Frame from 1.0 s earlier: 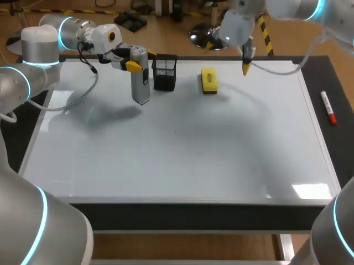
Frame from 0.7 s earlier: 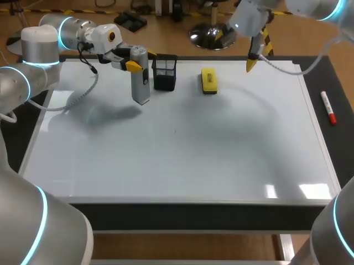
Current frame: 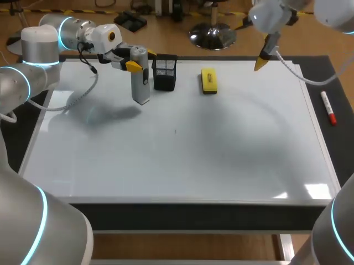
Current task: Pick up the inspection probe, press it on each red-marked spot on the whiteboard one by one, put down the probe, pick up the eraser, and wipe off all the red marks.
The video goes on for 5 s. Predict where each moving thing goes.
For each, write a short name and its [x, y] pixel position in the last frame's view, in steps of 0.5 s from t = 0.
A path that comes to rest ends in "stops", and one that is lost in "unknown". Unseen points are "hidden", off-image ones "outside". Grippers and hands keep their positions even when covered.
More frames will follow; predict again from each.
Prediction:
gray inspection probe: [140, 76] [140, 76] [138, 66] [141, 48] [150, 42] [160, 36] [164, 37] stops
robot's left gripper: [147, 60] [147, 60] [144, 49] [146, 30] [156, 12] [170, 12] [171, 18] stops

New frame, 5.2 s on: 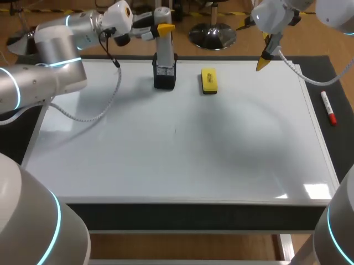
gray inspection probe: [164, 38] [164, 37] [164, 38] [164, 41] [164, 46] [164, 51] [165, 55] [165, 57] [165, 59] stops
robot's left gripper: [171, 18] [170, 17] [172, 18] [171, 20] [171, 25] [170, 33] [171, 36] [172, 38] [172, 39] [172, 39] [170, 36]

